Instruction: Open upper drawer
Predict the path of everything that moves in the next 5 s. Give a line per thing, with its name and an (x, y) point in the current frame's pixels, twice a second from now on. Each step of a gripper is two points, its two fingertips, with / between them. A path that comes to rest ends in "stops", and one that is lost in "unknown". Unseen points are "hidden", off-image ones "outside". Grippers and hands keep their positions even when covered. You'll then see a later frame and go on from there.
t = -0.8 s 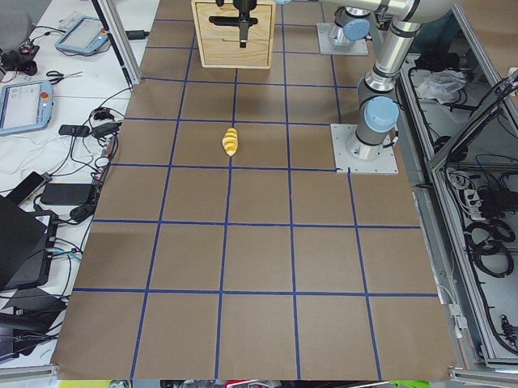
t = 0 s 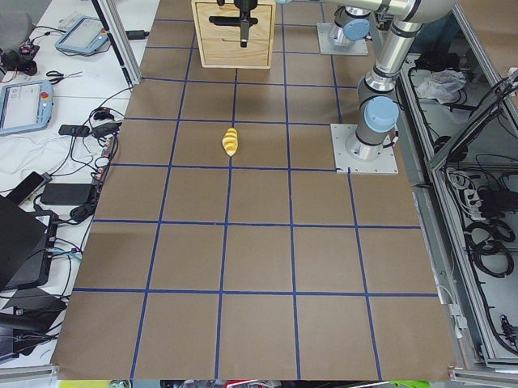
wooden upper drawer with black handle: (234, 10) (234, 10) (234, 10) (234, 10) (234, 10) (234, 10) (234, 10) (234, 10) (234, 11) (233, 21) (232, 32)
black robot gripper: (244, 46)/(244, 40) (244, 46)/(244, 40) (244, 46)/(244, 40) (239, 44)/(239, 38) (233, 41)/(233, 36) (228, 39)/(228, 34) (231, 41)/(231, 37) (233, 43)/(233, 40) (234, 47)/(234, 44) (232, 59)/(232, 56) (231, 71)/(231, 67)

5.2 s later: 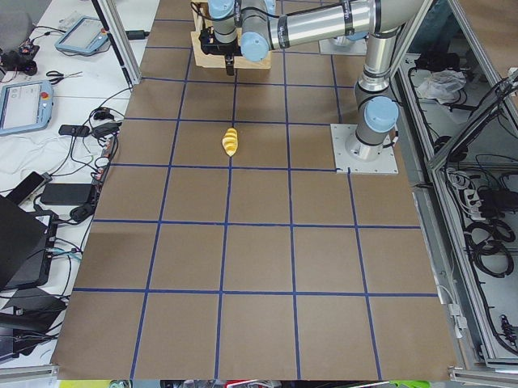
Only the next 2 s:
black robot gripper: (231, 74)/(231, 71) (231, 81)/(231, 78) (238, 69)/(238, 64) (242, 61)/(242, 56) (244, 56)/(244, 50)

